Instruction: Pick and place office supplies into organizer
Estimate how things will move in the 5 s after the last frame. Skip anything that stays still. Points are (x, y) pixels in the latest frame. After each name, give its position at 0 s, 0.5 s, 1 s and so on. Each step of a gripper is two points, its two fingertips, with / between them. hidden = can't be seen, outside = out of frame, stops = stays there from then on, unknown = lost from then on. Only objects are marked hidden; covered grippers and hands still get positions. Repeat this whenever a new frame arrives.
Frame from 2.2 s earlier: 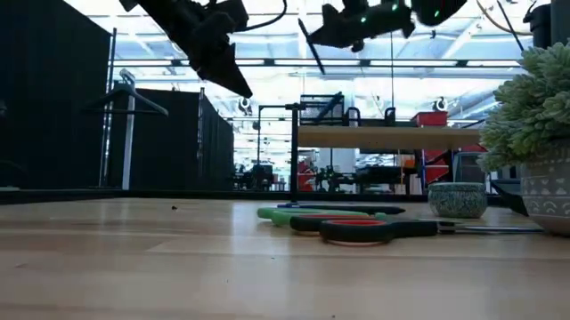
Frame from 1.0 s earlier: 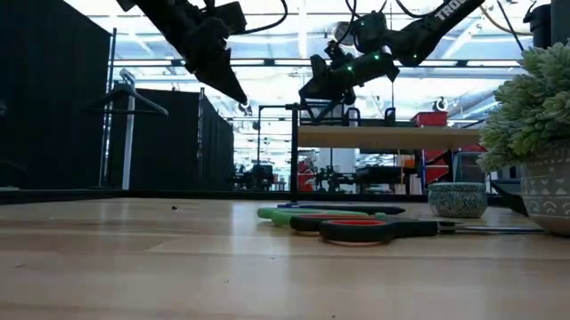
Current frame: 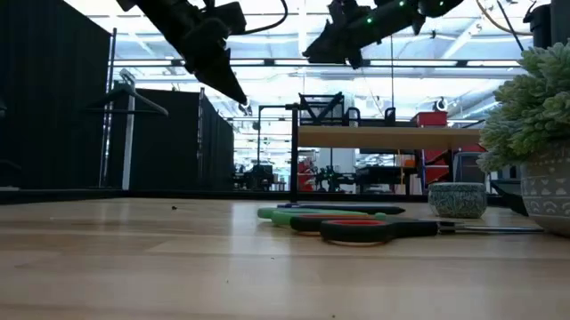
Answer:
thick black pen: (348, 210) (348, 210) (348, 210) (349, 210) (352, 210) (344, 184) (327, 77) (317, 45) (310, 68) (307, 99) (309, 109)
right gripper: (302, 53)/(308, 60) (312, 120)/(311, 121) (323, 180)/(315, 178) (331, 209)/(323, 206) (331, 209)/(325, 207) (325, 182)/(319, 180) (314, 67)/(311, 65) (310, 33)/(312, 35) (306, 55)/(309, 57) (300, 84)/(303, 86) (298, 78)/(304, 82)

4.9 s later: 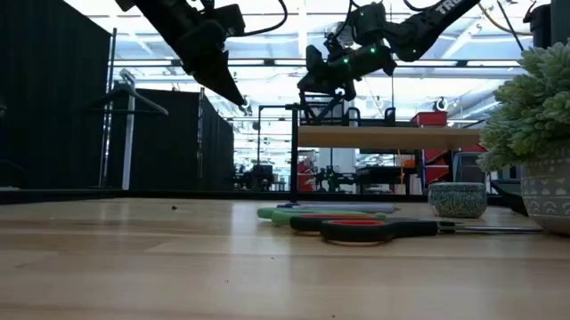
light gray pen: (346, 207) (346, 207) (346, 207) (346, 207) (346, 207) (346, 206) (338, 132) (319, 31) (312, 61) (307, 84) (305, 94)
right gripper: (297, 84)/(303, 88) (301, 53)/(310, 58) (317, 92)/(314, 87) (331, 158)/(322, 157) (335, 181)/(327, 179) (339, 204)/(331, 202) (325, 129)/(321, 126) (313, 22)/(315, 25) (306, 54)/(309, 57) (301, 78)/(304, 80) (298, 87)/(303, 90)

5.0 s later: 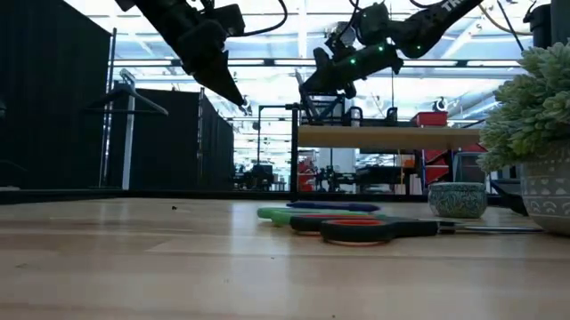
light gray pen: (305, 94) (310, 107) stops
blue pen: (333, 206) (333, 206) (333, 206) (333, 206) (333, 206) (331, 206) (328, 177) (318, 80) (311, 50) (305, 72) (301, 72)
right gripper: (298, 87)/(303, 90) (297, 76)/(305, 79) (300, 54)/(305, 60) (318, 140)/(315, 140) (329, 196)/(322, 194) (330, 207)/(323, 204) (324, 177)/(320, 176) (315, 78)/(315, 80) (308, 47)/(310, 49) (301, 68)/(304, 71) (299, 67)/(301, 70)

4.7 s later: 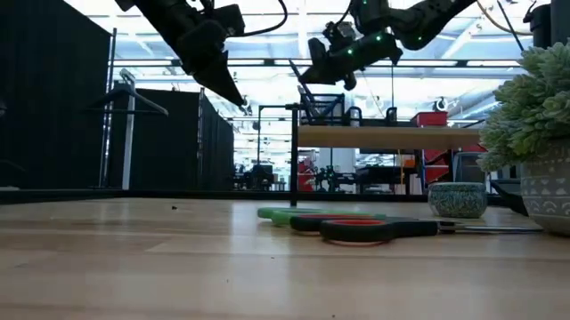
blue pen: (302, 83) (301, 64) (303, 73) (304, 88) (311, 105) (313, 108) (313, 108) hidden hidden hidden hidden
left gripper: (240, 107)/(244, 104) (240, 107)/(244, 104) (240, 107)/(244, 104) (240, 107)/(244, 104) (240, 107)/(244, 104) (240, 107)/(244, 104) (240, 107)/(244, 104) (233, 111)/(238, 108) (226, 115)/(232, 112) stops
right gripper: (298, 78)/(301, 81) (299, 60)/(302, 62) (299, 70)/(302, 72) (296, 77)/(300, 80) (294, 76)/(301, 80) (293, 48)/(300, 55) (297, 79)/(297, 77) (303, 141)/(294, 140) (307, 198)/(292, 197) (307, 214)/(294, 211) (301, 208)/(293, 205)

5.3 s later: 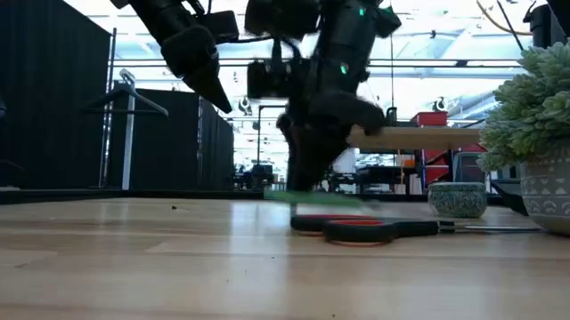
green scissors: (326, 200) (309, 72) (318, 16) (325, 41) (323, 66) (321, 79) (320, 90) (320, 100) stops
right gripper: (298, 196)/(291, 193) (295, 60)/(290, 56) outside (322, 31)/(325, 34) (315, 47)/(319, 49) (312, 61)/(318, 62) (311, 72)/(317, 73) (310, 84)/(317, 84) (311, 59)/(321, 57) (325, 60)/(323, 57) (339, 77)/(334, 75)

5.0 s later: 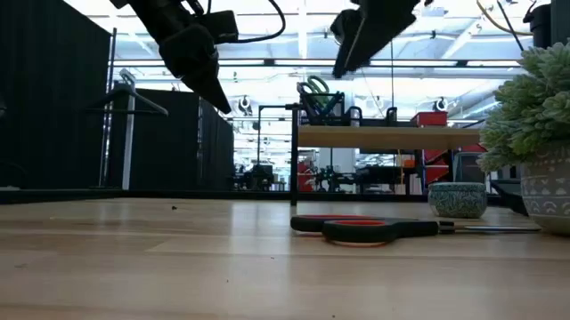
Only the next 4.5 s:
black and red scissors: (396, 228) (396, 228) (396, 228) (396, 228) (404, 231) (384, 209) (336, 101) (324, 64) (320, 50) (318, 39)
left gripper: (225, 114)/(231, 111) (226, 114)/(232, 111) (229, 112)/(234, 109) (229, 112)/(234, 109) (229, 112)/(234, 109) (230, 111)/(235, 109) (230, 111)/(235, 108) (237, 105)/(242, 102) (246, 98)/(251, 94) (254, 92)/(257, 88)
right gripper: (339, 77)/(334, 75) (377, 160)/(346, 157) (352, 143)/(327, 145) (362, 212)/(335, 203) (366, 232)/(343, 224) (344, 204)/(329, 199) (314, 86)/(306, 81) (308, 47)/(305, 45) (309, 33)/(311, 34) (310, 22)/(315, 25)

